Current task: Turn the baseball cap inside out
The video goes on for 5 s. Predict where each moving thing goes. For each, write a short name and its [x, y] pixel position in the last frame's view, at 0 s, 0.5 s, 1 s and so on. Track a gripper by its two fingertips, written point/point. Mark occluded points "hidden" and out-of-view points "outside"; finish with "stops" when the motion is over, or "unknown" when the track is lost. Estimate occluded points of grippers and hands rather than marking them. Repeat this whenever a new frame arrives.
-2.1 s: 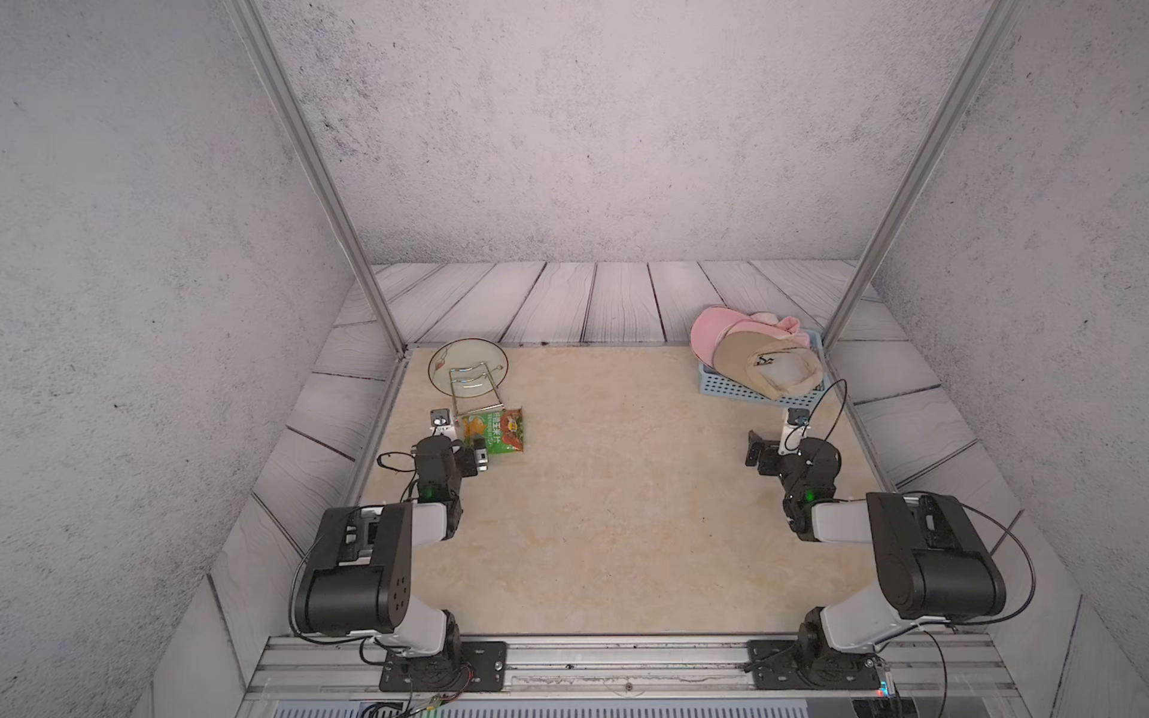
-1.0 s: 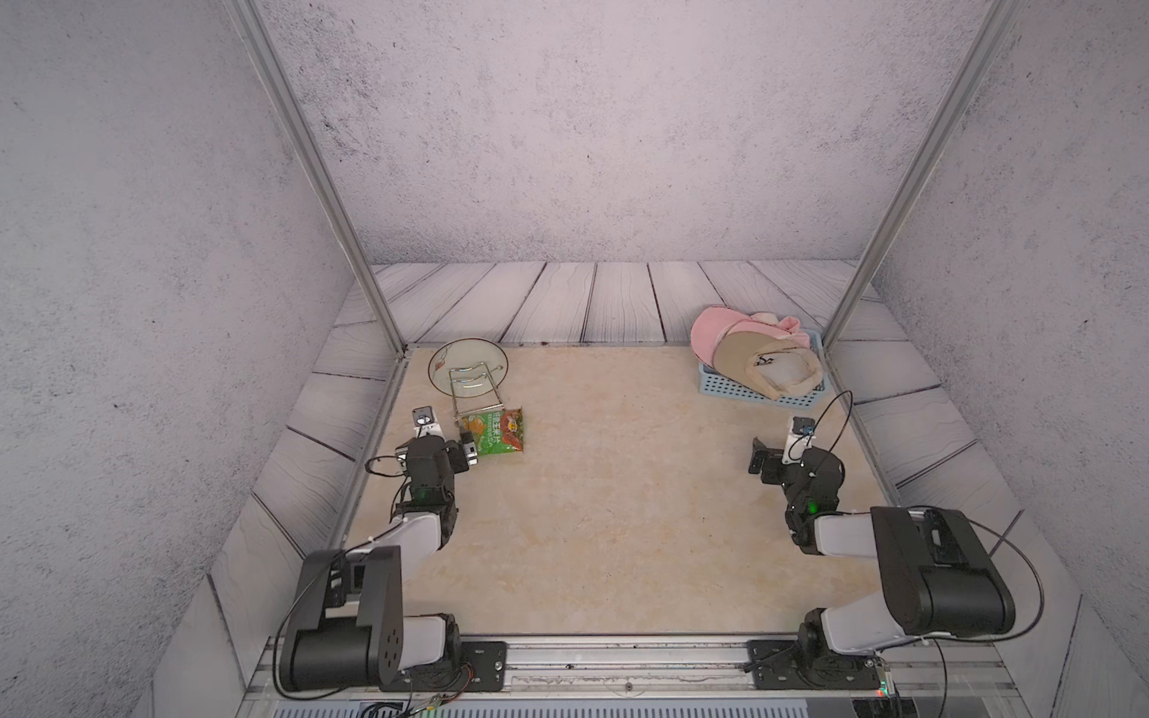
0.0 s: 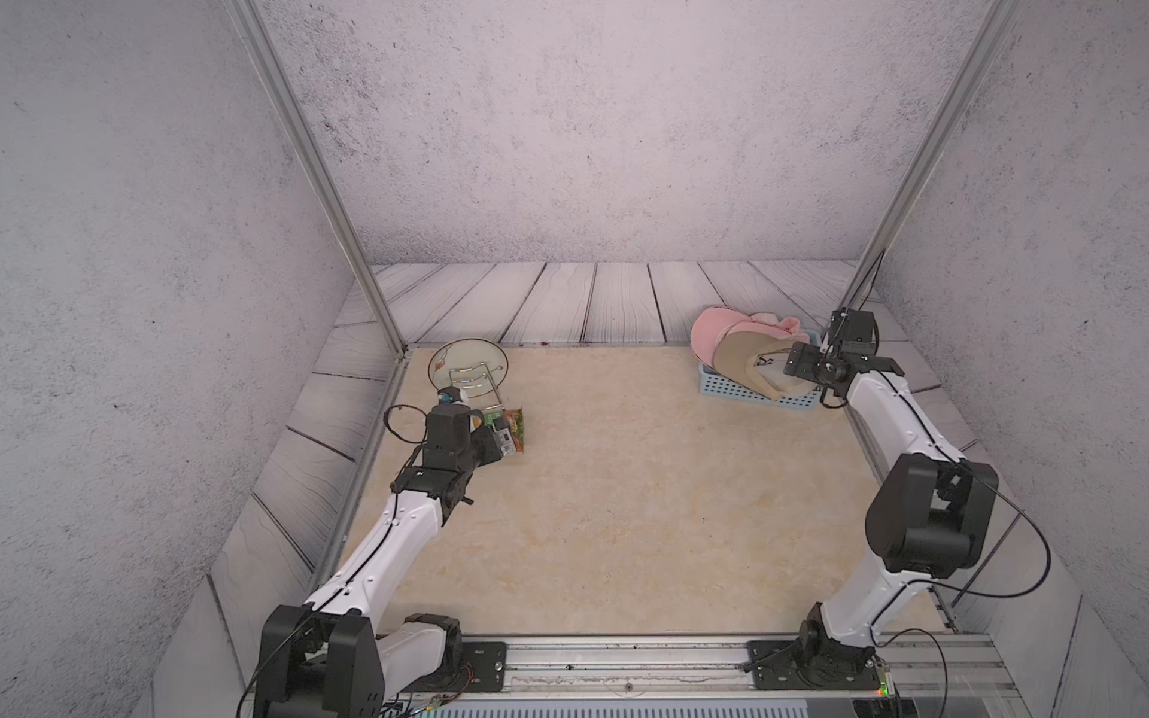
beige baseball cap: [768, 364] [767, 363] [765, 363] [768, 357] [802, 361] [763, 390] [723, 420] [709, 421] [706, 423] [703, 417] [671, 435]
robot's left gripper: [467, 440]/[509, 426] [474, 440]/[516, 427] [475, 439]/[516, 426] [480, 439]/[521, 426] [495, 423]/[534, 414] [613, 430]/[642, 472] [675, 473]/[691, 524] [678, 452]/[706, 493] [680, 466]/[682, 468] [657, 451]/[659, 453] [624, 457]/[626, 458]
robot's right gripper: [794, 359]/[837, 373] [803, 373]/[826, 383] [810, 377]/[811, 377] [814, 357]/[814, 357] [817, 329]/[818, 329] [774, 364]/[775, 364] [742, 391]/[742, 391] [726, 391]/[727, 391] [729, 394]/[729, 394] [727, 394]/[747, 401] [706, 421]/[729, 419]

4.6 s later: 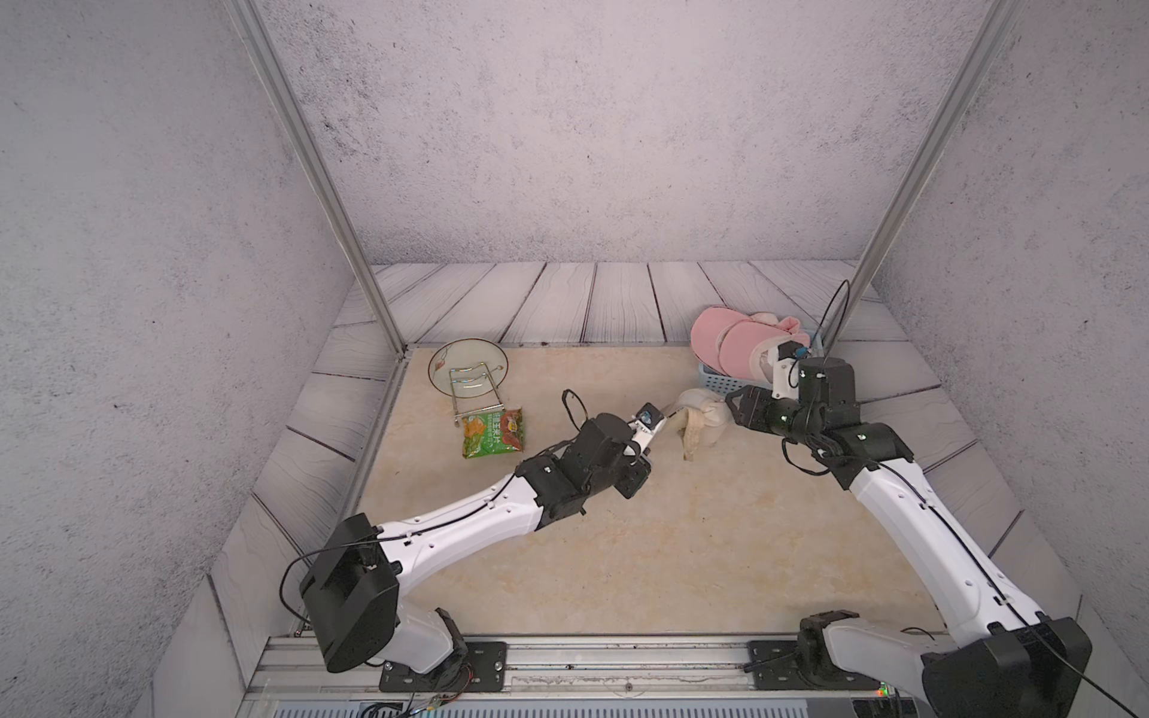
beige baseball cap: [697, 418] [665, 439] [664, 461] [671, 483] [668, 487] [666, 486] [666, 485] [664, 486] [662, 486] [659, 486] [647, 473]
robot's left gripper: [645, 449]/[647, 451] [625, 461]/[628, 463] [635, 479]/[637, 480] [635, 504]/[636, 504] [629, 501]/[630, 501] [624, 501]/[626, 500] [624, 500]/[626, 500] [624, 500]/[626, 500] [624, 500]/[625, 500] [623, 500]/[624, 500] [606, 488]/[608, 487]
robot's right gripper: [727, 398]/[749, 403] [684, 435]/[706, 428] [668, 450]/[689, 442] [699, 443]/[714, 439] [684, 441]/[706, 435] [706, 427]/[738, 425] [688, 454]/[709, 448] [667, 479]/[682, 473] [675, 469]/[697, 464] [671, 471]/[681, 469] [647, 472]/[647, 471]

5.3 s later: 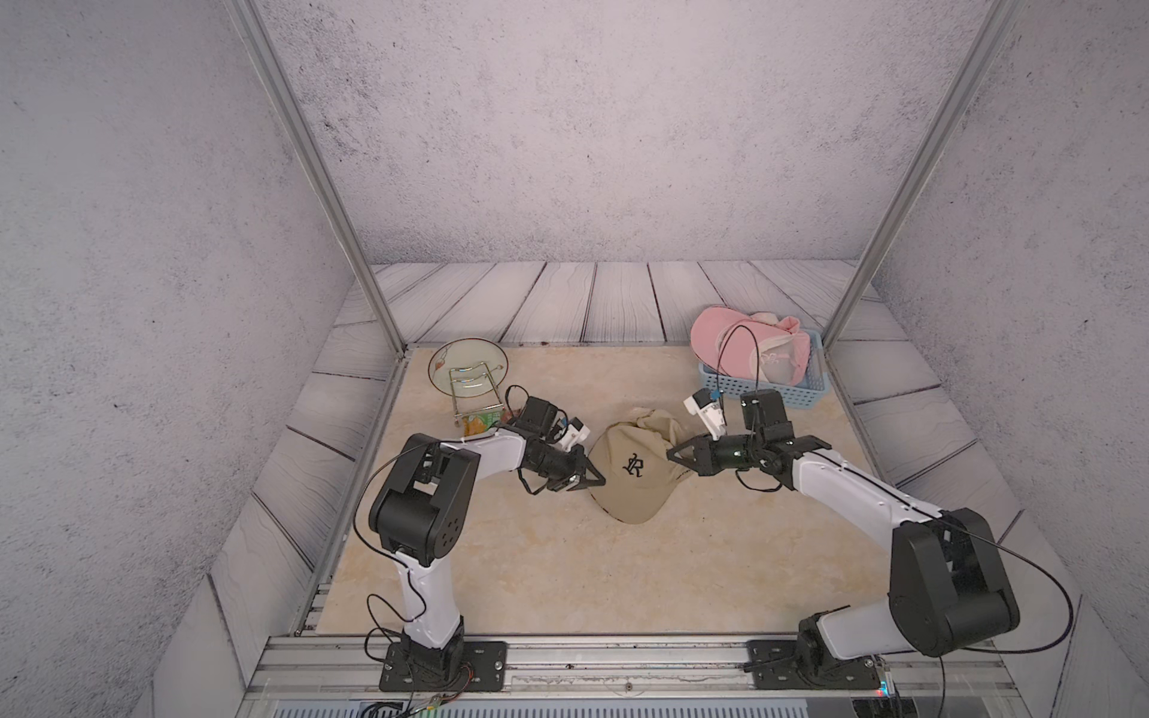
beige baseball cap: [637, 463] [641, 463] [641, 436] [639, 390] [644, 381] [643, 413] [639, 434] [636, 460] [635, 458] [638, 435] [642, 429]
robot's left gripper: [601, 484]/[603, 484] [609, 483]/[610, 482] [619, 452]/[620, 451] [625, 409]/[625, 406] [631, 405]/[631, 402] [604, 408]/[624, 391] [584, 391]/[609, 423] [630, 411]/[637, 447] [642, 426]/[643, 429] [623, 407]/[625, 410] [619, 398]/[620, 400]
robot's right gripper: [668, 455]/[668, 455] [701, 447]/[703, 447] [683, 446]/[700, 434] [665, 478]/[682, 450] [660, 437]/[677, 418] [675, 423]/[676, 422] [675, 431]/[676, 430] [668, 451]/[669, 449] [664, 446]/[673, 435] [669, 436]/[686, 423] [680, 422]/[686, 420]

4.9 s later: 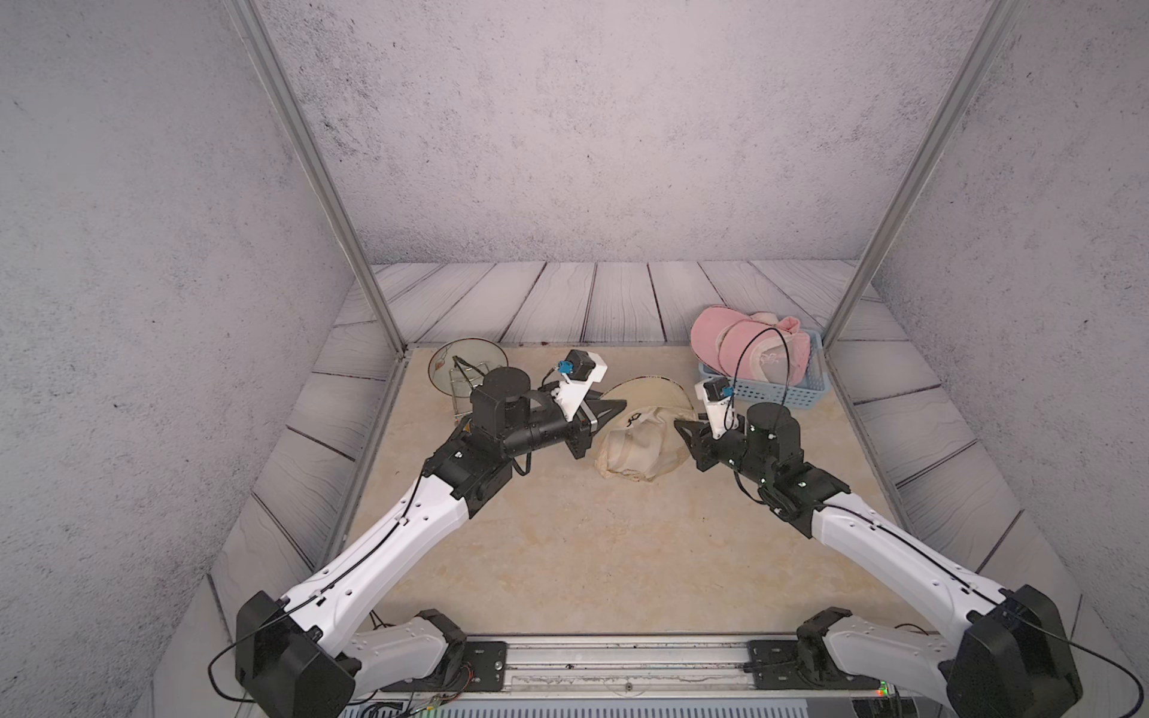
beige baseball cap: [643, 429] [639, 429] [616, 434] [610, 439] [605, 444] [600, 449] [598, 443] [611, 432] [618, 429] [626, 447] [643, 452]
robot's left gripper: [622, 401]/[624, 403] [608, 401]/[610, 402] [594, 412]/[596, 412] [571, 423]/[573, 422] [565, 427]/[567, 425] [565, 429]/[567, 427] [565, 425]/[567, 424] [590, 400]/[592, 400] [597, 394]/[600, 395] [604, 412]/[606, 413] [623, 420]/[624, 420]
robot's right gripper: [676, 423]/[685, 418] [690, 428]/[694, 427] [678, 443]/[700, 436] [648, 486]/[663, 466] [624, 495]/[636, 472] [623, 496]/[633, 477] [624, 492]/[624, 492] [604, 511]/[606, 503] [612, 529]/[618, 508] [622, 470]/[629, 461] [627, 443]/[630, 440]

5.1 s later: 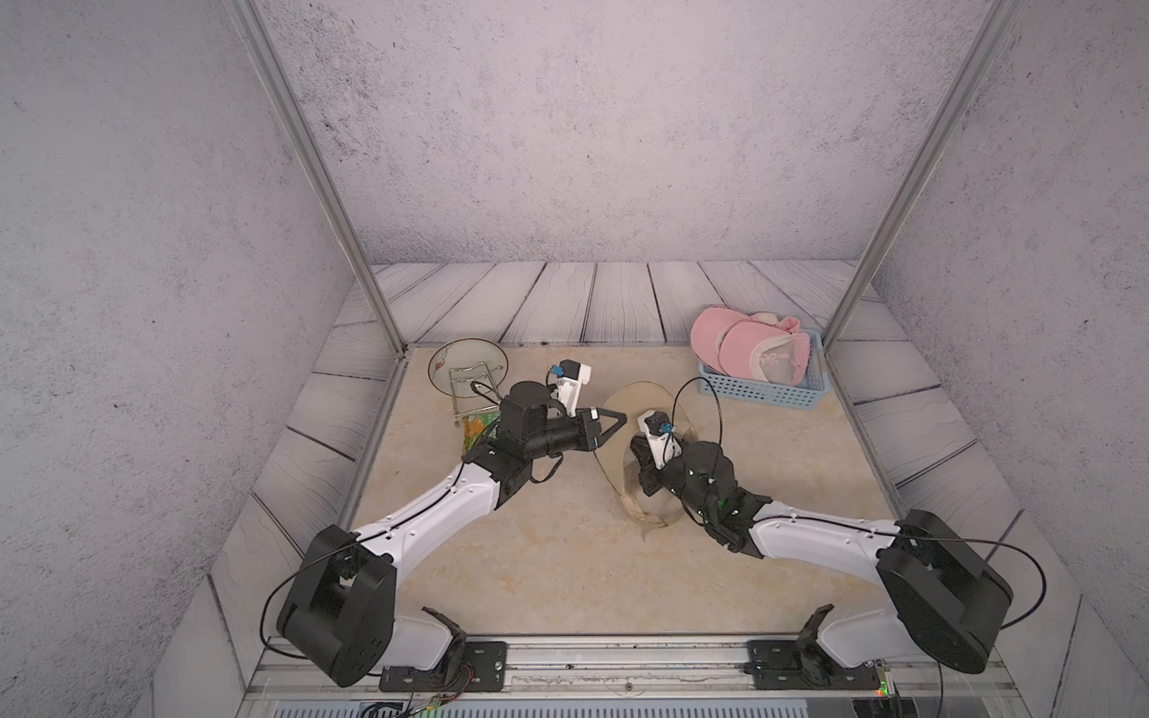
beige baseball cap: [646, 452] [648, 454] [640, 458] [634, 449] [635, 449] [637, 451] [633, 447] [636, 449] [637, 452] [619, 424] [610, 401]
robot's left gripper: [624, 418]/[626, 418] [628, 421]/[630, 421] [626, 422]/[628, 422] [610, 412]/[611, 412] [612, 411]/[613, 411] [617, 415]/[618, 415] [613, 411]/[614, 411] [614, 412]/[615, 412] [614, 415]/[616, 415] [604, 399]/[607, 400] [624, 392]/[626, 394]
robot's right gripper: [630, 441]/[633, 439] [659, 435]/[660, 434] [612, 473]/[614, 470] [617, 477]/[619, 474] [645, 472]/[648, 469] [613, 478]/[618, 472] [609, 502]/[613, 497] [633, 474]/[639, 470] [659, 451]/[674, 446] [633, 414]/[655, 408] [640, 386]/[654, 393]

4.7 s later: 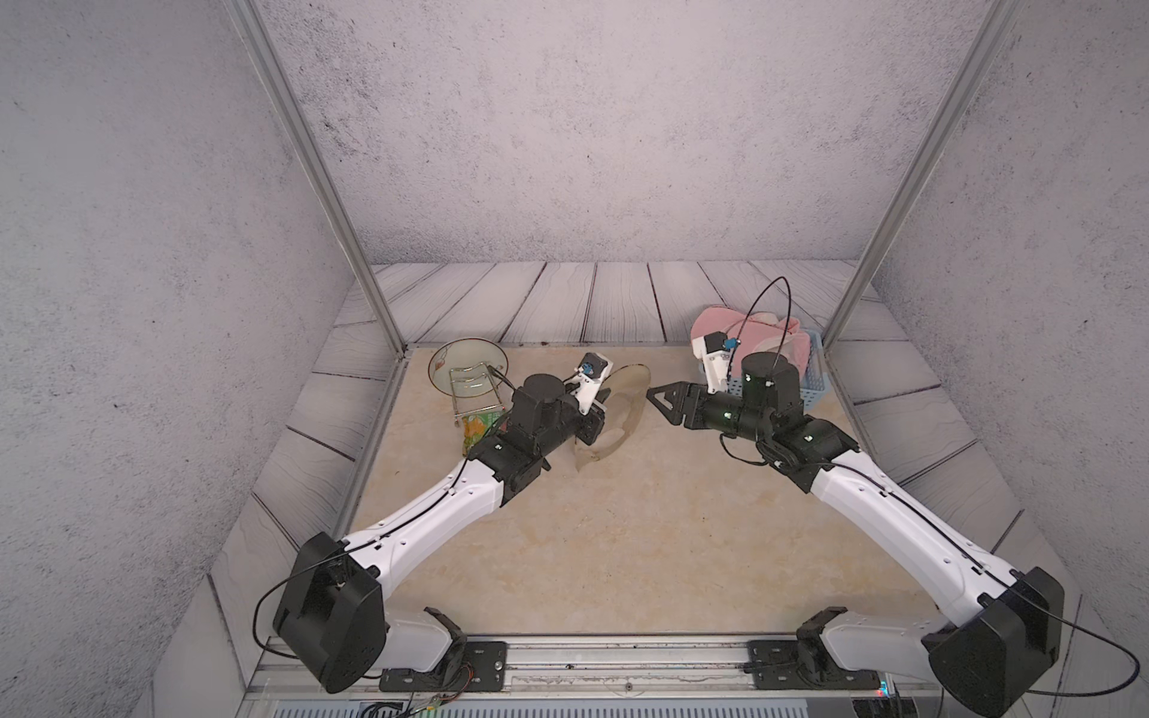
beige baseball cap: [610, 411] [610, 395] [611, 382] [616, 381] [591, 398] [588, 381] [592, 373] [600, 377] stops
robot's left gripper: [607, 390]/[609, 392] [631, 394]/[633, 396] [633, 402]/[634, 404] [612, 392]/[632, 424] [534, 391]/[577, 410] [521, 398]/[564, 411] [525, 400]/[568, 414] [526, 401]/[568, 414] [511, 410]/[553, 416] stops
robot's right gripper: [646, 395]/[663, 396] [638, 384]/[650, 394] [641, 392]/[646, 397] [647, 402]/[648, 403] [624, 408]/[625, 408] [617, 374]/[617, 375] [627, 378]/[630, 381] [638, 380]/[653, 385] [684, 339]/[709, 337] [757, 338]/[779, 342] [753, 356]/[768, 361]

